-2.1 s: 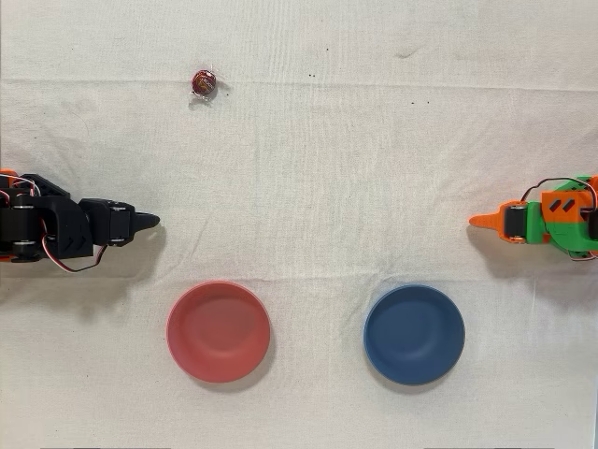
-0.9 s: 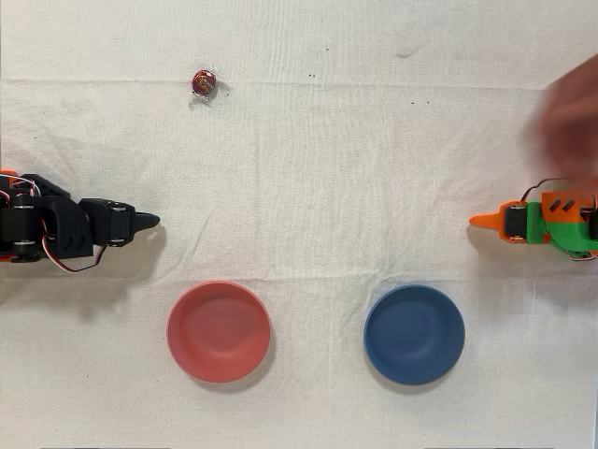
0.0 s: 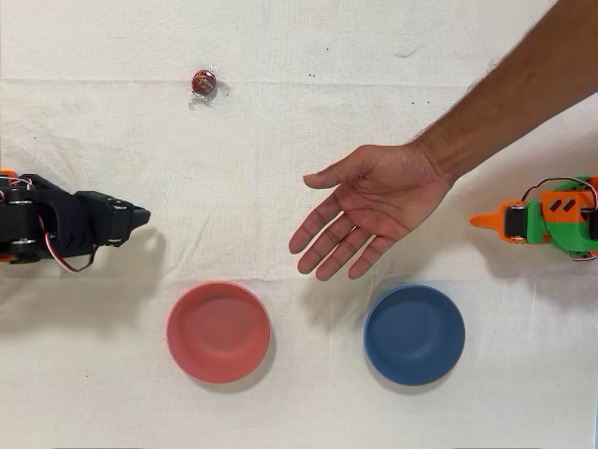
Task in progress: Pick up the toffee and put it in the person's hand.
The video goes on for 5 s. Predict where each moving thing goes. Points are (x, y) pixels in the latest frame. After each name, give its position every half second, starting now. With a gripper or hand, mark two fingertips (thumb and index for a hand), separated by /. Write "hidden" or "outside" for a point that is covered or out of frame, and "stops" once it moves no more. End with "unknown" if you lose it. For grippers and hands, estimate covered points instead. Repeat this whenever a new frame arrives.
red wrapped toffee: (204, 82) (204, 82) (204, 82) (204, 82) (204, 82) (204, 82) (204, 82) (204, 82) (203, 81) (193, 78) (191, 80)
person's hand: (305, 179)/(292, 250) (305, 194)/(295, 265) (302, 181)/(291, 256) (299, 162)/(286, 241) (296, 154)/(285, 237) (294, 146)/(283, 233) (291, 140)/(281, 229) (286, 137)/(278, 226) (281, 136)/(274, 224) (277, 136)/(270, 224) (274, 138)/(268, 225)
gripper: (147, 211)/(147, 211) (166, 211)/(167, 211) (200, 174)/(219, 175) (195, 134)/(225, 126) (182, 124)/(212, 113) (180, 116)/(211, 105) (192, 98)/(221, 86) (197, 88)/(226, 77) (193, 85)/(221, 75) (185, 79)/(209, 70) (183, 81)/(202, 76)

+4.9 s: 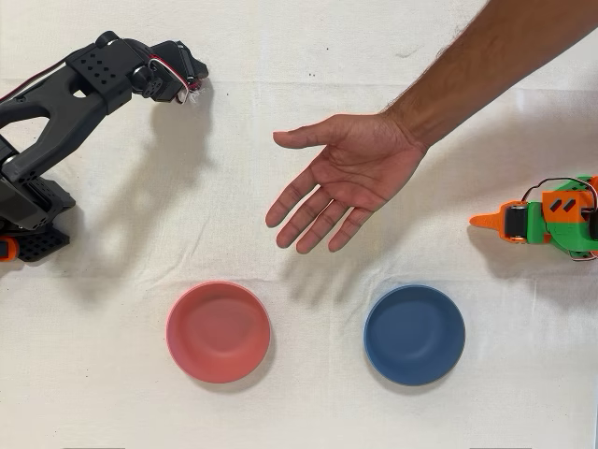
red wrapped toffee: (191, 80) (191, 80) (199, 85) (230, 100) (252, 119) stops
person's hand: (275, 137)/(268, 224) (273, 141)/(267, 227) (271, 141)/(266, 228) (273, 137)/(269, 225) (278, 135)/(275, 224) (282, 139)/(280, 228) (283, 141)/(282, 230) (286, 140)/(285, 228) (289, 139)/(288, 226) stops
gripper: (183, 81)/(203, 75) (184, 79)/(201, 75) (193, 84)/(210, 79) (218, 92)/(235, 88) (242, 118)/(261, 116) (242, 127)/(261, 126) (236, 118)/(261, 115) (238, 114)/(265, 112) (242, 114)/(269, 113) (238, 119)/(264, 119) (244, 118)/(266, 119)

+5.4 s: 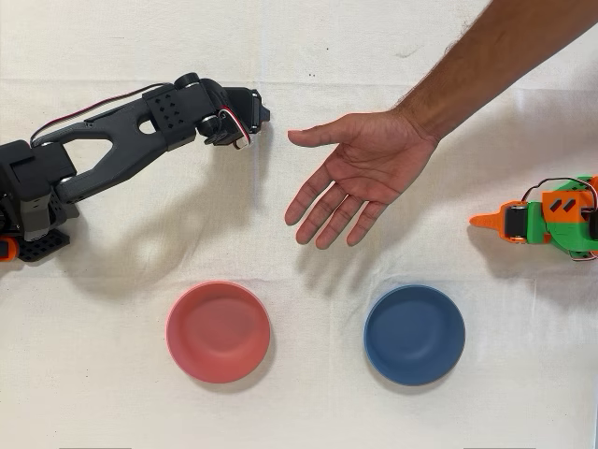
red wrapped toffee: (250, 121) (256, 132) (262, 144) (268, 156) (284, 165) (308, 163) (330, 169) (338, 174) (345, 178) (349, 181) hidden
person's hand: (289, 135)/(288, 223) (292, 139)/(290, 221) (296, 143)/(292, 220) (299, 148)/(294, 218) (289, 128)/(289, 215) (284, 122)/(284, 212) (278, 118)/(279, 210) (281, 121)/(283, 215) (283, 125)/(287, 220) (285, 127)/(290, 223) outside
gripper: (247, 116)/(263, 117) (253, 114)/(270, 114) (259, 119)/(276, 120) (267, 145)/(283, 148) (283, 157)/(299, 160) (308, 153)/(324, 157) (334, 159)/(350, 164) (346, 167)/(361, 173) (350, 166)/(369, 174) (348, 164)/(369, 172) (296, 173)/(313, 178)

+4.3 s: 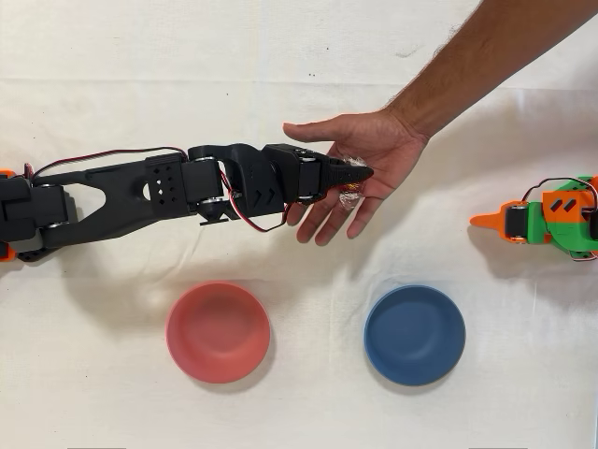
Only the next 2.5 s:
gripper: (351, 163)/(373, 172) (321, 169)/(342, 175) (253, 184)/(257, 185) (185, 213)/(185, 213) (168, 218)/(168, 218) (169, 218)/(169, 218)

